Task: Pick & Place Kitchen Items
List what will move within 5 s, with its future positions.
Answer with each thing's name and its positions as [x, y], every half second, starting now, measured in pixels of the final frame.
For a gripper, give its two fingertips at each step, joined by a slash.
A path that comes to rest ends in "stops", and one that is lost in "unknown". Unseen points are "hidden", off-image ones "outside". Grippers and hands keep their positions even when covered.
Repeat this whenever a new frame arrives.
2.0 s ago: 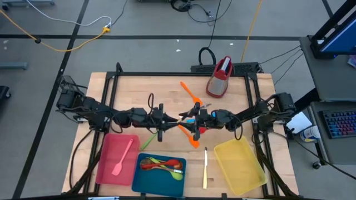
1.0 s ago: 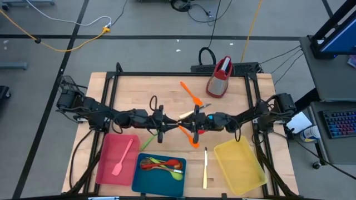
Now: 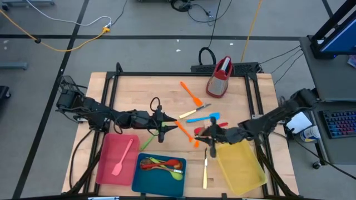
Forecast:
cream-handled knife: [196, 139] [216, 152] [230, 156] [235, 152] [235, 151] [233, 159] [237, 160] [237, 162] [238, 163] [237, 164] [233, 173]
teal tray with spoons: [159, 175] [159, 175] [159, 175] [159, 175] [159, 175] [159, 175] [159, 175] [159, 175] [159, 175] [160, 171] [163, 166]
robot's left gripper: [178, 121]/[178, 126] [177, 121]/[178, 127] [177, 121]/[178, 127] [177, 121]/[178, 127] [177, 123]/[177, 129] [171, 147]/[168, 153] [170, 147]/[168, 153] [170, 148]/[168, 154] [171, 154]/[169, 160] [171, 151]/[169, 157] [172, 143]/[172, 149]
robot's right gripper: [196, 137]/[196, 136] [215, 154]/[215, 153] [229, 158]/[230, 158] [234, 154]/[235, 154] [234, 153]/[235, 152] [230, 157]/[231, 156] [230, 161]/[232, 158] [229, 162]/[231, 160] [229, 162]/[231, 160] [229, 162]/[231, 160] [229, 165]/[230, 162]

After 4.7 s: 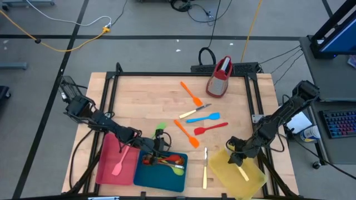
cream-handled knife: [237, 165] [231, 177] stops
teal tray with spoons: [161, 169] [164, 163] stops
robot's left gripper: [172, 148]/[170, 154] [172, 140]/[171, 146] [171, 138]/[171, 144] [169, 121]/[170, 127] [173, 117]/[173, 122] [185, 116]/[185, 122] [191, 110]/[192, 115] [189, 106]/[191, 111] [188, 110]/[190, 115] [187, 110]/[188, 115] [185, 111]/[186, 116]
robot's right gripper: [229, 163]/[230, 161] [229, 165]/[230, 162] [229, 165]/[229, 163] [219, 149]/[218, 146] [212, 126]/[212, 122] [210, 119]/[211, 115] [206, 114]/[207, 111] [206, 114]/[208, 107] stops

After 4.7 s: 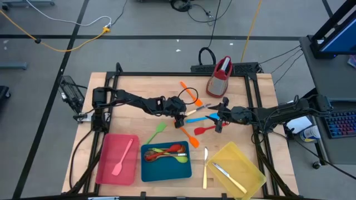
cream-handled knife: [195, 111] [195, 111] [196, 111] [201, 109] [206, 108] [208, 116] [209, 123] [209, 124] [209, 123] [208, 124] [210, 133]
robot's left gripper: [186, 111]/[187, 116] [184, 113]/[185, 118] [185, 114]/[186, 117] [191, 114]/[192, 116] [196, 111]/[197, 114] [196, 120]/[196, 123] [196, 125]/[196, 129] [196, 125]/[196, 128] [196, 125]/[197, 129] [195, 125]/[195, 130] [193, 126]/[194, 131]
robot's right gripper: [206, 115]/[208, 108] [206, 115]/[208, 108] [208, 116]/[210, 109] [205, 128]/[204, 121] [198, 135]/[198, 128] [195, 130]/[195, 122] [195, 132]/[195, 125] [197, 129]/[197, 121] [198, 126]/[198, 124] [198, 127]/[198, 125] [203, 131]/[203, 128]

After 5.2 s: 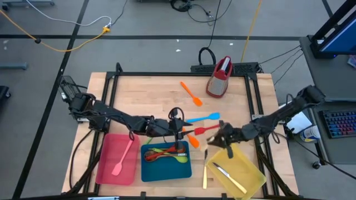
cream-handled knife: [230, 178] [230, 178] [230, 178] [233, 175] [237, 171] [237, 171] stops
cream-handled knife: [213, 140] [226, 155] [241, 166] [242, 167] stops
robot's left gripper: [193, 125]/[194, 130] [194, 119]/[195, 124] [194, 113]/[195, 119] [193, 112]/[195, 117] [193, 113]/[194, 118] [192, 113]/[193, 119] [192, 116]/[193, 121] [192, 122]/[193, 128] [193, 130]/[193, 136] [193, 127]/[193, 132] [193, 127]/[193, 133]
robot's right gripper: [207, 142]/[207, 140] [224, 161]/[223, 160] [241, 173]/[241, 172] [244, 177]/[245, 176] [243, 176]/[245, 175] [244, 178]/[246, 176] [240, 175]/[241, 174] [231, 167]/[231, 166] [220, 156]/[219, 154] [211, 163]/[210, 160] [198, 182]/[199, 179]

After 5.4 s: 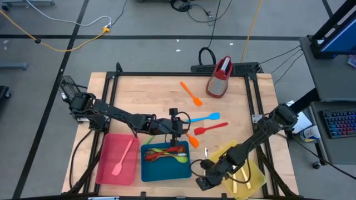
cream-handled knife: [234, 172] [234, 172] [235, 171] [237, 168] [239, 164] stops
cream-handled knife: [243, 169] [243, 169] [244, 169] [246, 166] [248, 164] stops
yellow tray: [238, 169] [238, 169] [238, 168] [241, 165] [243, 162] stops
robot's left gripper: [189, 123]/[190, 128] [189, 121]/[189, 126] [189, 115]/[189, 121] stops
robot's right gripper: [204, 189]/[206, 189] [206, 186]/[209, 185] [215, 177]/[218, 176] [216, 164]/[219, 163] [216, 161]/[219, 160] [201, 174]/[204, 173] [204, 180]/[207, 180] [206, 178]/[208, 177] [202, 178]/[204, 177] [201, 177]/[206, 175] [201, 180]/[207, 178]

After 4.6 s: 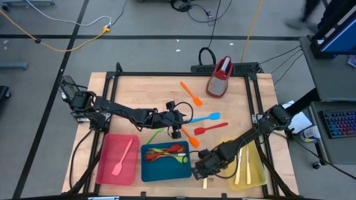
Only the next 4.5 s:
cream-handled knife: [205, 168] [205, 168] [205, 168] [206, 169] [206, 169] [207, 167] [210, 158] [226, 154] [240, 159] [241, 163]
robot's right gripper: [202, 177]/[208, 175] [201, 180]/[207, 178] [206, 177]/[211, 176] [205, 177]/[211, 176] [209, 174]/[212, 173] [209, 173]/[211, 172] [211, 165]/[213, 165] [226, 163]/[228, 162] [243, 166]/[246, 166] [242, 165]/[244, 165]

